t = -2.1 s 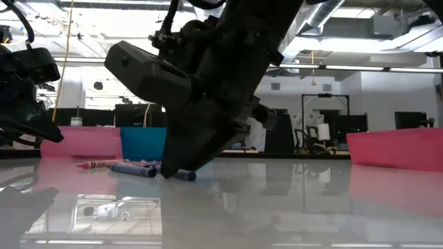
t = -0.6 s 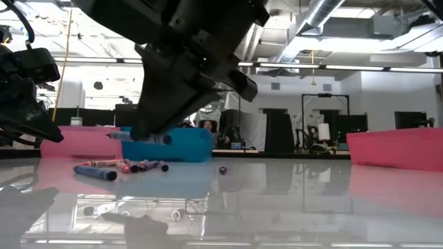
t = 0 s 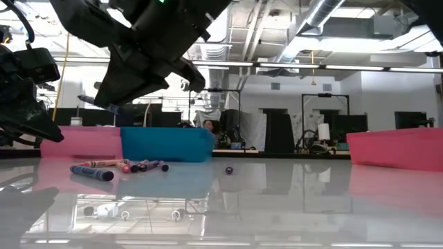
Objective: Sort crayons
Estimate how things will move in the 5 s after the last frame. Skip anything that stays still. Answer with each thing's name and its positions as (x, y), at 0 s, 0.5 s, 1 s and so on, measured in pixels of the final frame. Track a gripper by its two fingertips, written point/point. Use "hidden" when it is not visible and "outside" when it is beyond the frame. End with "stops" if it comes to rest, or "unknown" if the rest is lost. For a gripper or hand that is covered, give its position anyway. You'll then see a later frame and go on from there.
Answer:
blue crayon: (101, 104) (105, 101) (111, 90) (124, 79) (132, 71) (132, 66) (133, 65) (121, 87) (114, 103) (113, 112) hidden
robot's left gripper: (59, 137)/(56, 133) (60, 137)/(56, 133) (59, 138)/(56, 134) (60, 133)/(57, 128) (60, 101)/(51, 93) (48, 73)/(33, 62) (45, 28)/(26, 13) (38, 19)/(16, 3) (38, 19)/(16, 2) (42, 20)/(22, 4) (42, 21)/(22, 4)
robot's right gripper: (107, 103)/(107, 103) (110, 100)/(110, 100) (111, 87)/(112, 87) (125, 76)/(125, 76) (134, 71)/(134, 71) (134, 66)/(135, 66) (134, 59)/(134, 59) (119, 78)/(120, 78) (118, 106)/(118, 106) (119, 119)/(119, 119) (118, 125)/(121, 125)

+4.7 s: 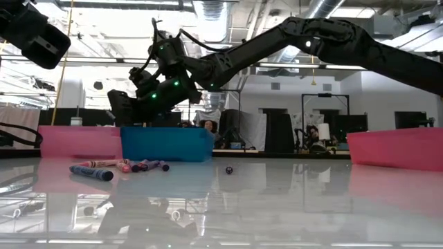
purple crayon: (228, 169) (228, 169) (228, 169) (228, 169) (228, 169) (228, 169) (228, 169) (228, 169) (233, 169) (238, 168) (228, 160)
robot's left gripper: (42, 20)/(22, 4) (42, 21)/(21, 4) (41, 20)/(22, 3) (42, 22)/(25, 4) (57, 38)/(45, 22) (64, 57)/(55, 43) (66, 57)/(58, 44) stops
robot's right gripper: (117, 119)/(119, 119) (117, 123)/(120, 123) (143, 62)/(145, 62) (213, 19)/(214, 21) (268, 28)/(270, 29) (287, 100)/(292, 100) (246, 118)/(256, 120) (227, 136)/(246, 139) (222, 171)/(242, 171) (238, 178)/(245, 178) (240, 176)/(241, 176)

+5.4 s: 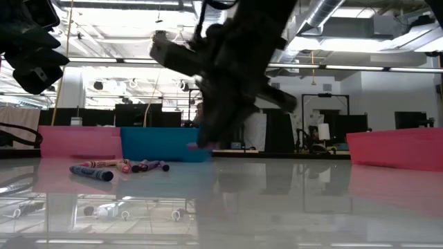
purple crayon: (204, 146) (161, 95) (149, 84) (166, 95) (176, 106) (185, 118) hidden hidden hidden hidden hidden
robot's left gripper: (66, 61)/(58, 49) (66, 61)/(59, 49) (67, 64)/(60, 52) (67, 66)/(60, 54) (70, 70)/(63, 59) stops
robot's right gripper: (206, 146)/(207, 146) (161, 93)/(161, 94) (148, 82)/(148, 82) (166, 93)/(166, 93) (181, 101)/(181, 101) (184, 115)/(184, 115) (183, 119)/(183, 119) (175, 141)/(175, 141) (172, 137)/(177, 139) (161, 113)/(168, 114) (142, 103)/(154, 106)

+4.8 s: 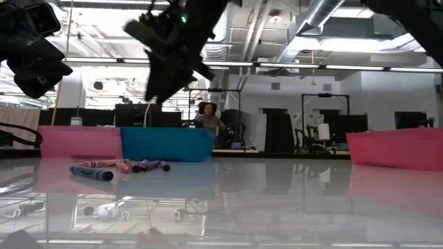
purple crayon: (164, 166) (164, 166) (164, 166) (164, 166) (161, 166) (154, 165) (147, 165) (145, 152) (153, 109) (160, 89) (169, 104)
dark violet crayon: (150, 165) (150, 165) (150, 165) (150, 165) (142, 166) (125, 166) stops
red crayon: (140, 165) (140, 165) (140, 165) (140, 165) (133, 165) (116, 165) stops
dark crayon: (132, 167) (132, 167) (132, 167) (132, 167) (126, 167) (109, 167) stops
pink crayon: (123, 167) (123, 167) (123, 167) (123, 167) (116, 167) (101, 167) stops
coral red crayon: (101, 164) (101, 164) (101, 164) (101, 164) (99, 164) (93, 164) stops
robot's right gripper: (149, 99)/(158, 101) (168, 118)/(181, 119) (163, 129)/(177, 130) (157, 133)/(171, 134) (154, 166)/(168, 165) (158, 173)/(165, 172) (160, 169)/(160, 169) (158, 151)/(158, 151) (164, 91)/(165, 91) (171, 86)/(171, 86) (178, 96)/(178, 96)

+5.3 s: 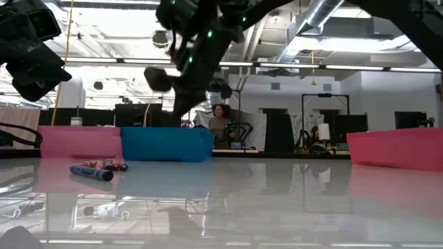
blue crayon: (91, 173) (91, 173) (91, 173) (91, 173) (91, 173) (91, 173) (91, 173) (91, 173) (91, 173) (87, 173) (81, 173)
robot's right gripper: (177, 112)/(177, 112) (180, 120)/(180, 120) (180, 120)/(180, 120) (178, 139)/(179, 139) (168, 134)/(173, 134) (161, 85)/(167, 86) (91, 60)/(105, 65) (67, 136)/(84, 136) (84, 159)/(99, 156) (90, 181)/(102, 178) (94, 177)/(94, 177)

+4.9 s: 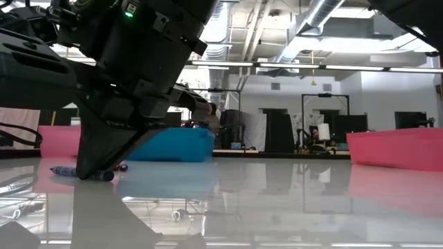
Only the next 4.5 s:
blue crayon: (82, 173) (78, 160) (83, 123) (97, 96) (114, 82) (121, 81) (123, 87) (125, 94) (121, 106) (115, 116)
robot's right gripper: (95, 180)/(96, 180) (87, 156)/(88, 155) (91, 125)/(91, 125) (114, 82)/(114, 82) (126, 79)/(127, 79) (129, 70)/(129, 70) (135, 74)/(135, 74) (129, 91)/(129, 91) (123, 106)/(123, 106) (118, 117)/(118, 117)

